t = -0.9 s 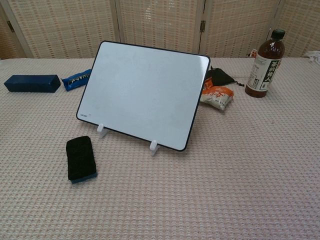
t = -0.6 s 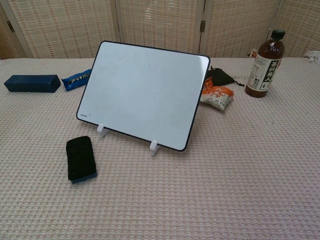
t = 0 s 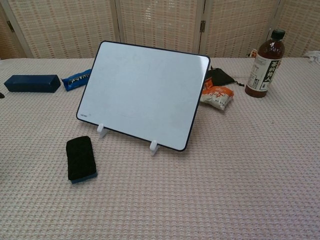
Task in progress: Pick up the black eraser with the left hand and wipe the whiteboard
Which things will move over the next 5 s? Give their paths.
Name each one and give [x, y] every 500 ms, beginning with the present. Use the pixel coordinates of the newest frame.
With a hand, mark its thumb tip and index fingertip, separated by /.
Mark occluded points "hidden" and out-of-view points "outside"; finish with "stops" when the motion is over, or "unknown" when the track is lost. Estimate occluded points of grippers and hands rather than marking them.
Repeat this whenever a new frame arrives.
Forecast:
black eraser with blue base: [81, 159] [81, 159] [81, 159] [81, 159] [81, 159] [81, 159] [73, 164] [71, 155] [80, 106] [105, 86] [124, 89]
left five-fingered robot hand: [0, 130]/[3, 97] [0, 145]/[38, 112] [15, 163]/[62, 134] [34, 165]/[78, 140] [45, 165]/[88, 142] [55, 167]/[96, 145] [57, 170]/[87, 153] [59, 161]/[84, 146] [73, 116]/[86, 95] [100, 98]/[107, 74] [118, 100]/[126, 77]

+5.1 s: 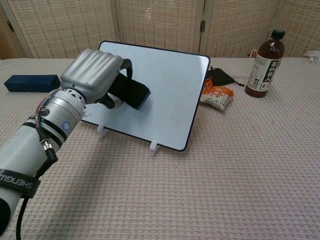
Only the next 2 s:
black eraser with blue base: [127, 91] [135, 95] stops
left five-fingered robot hand: [122, 101]/[129, 79] [130, 106]/[138, 85] [131, 107]/[149, 61] outside outside

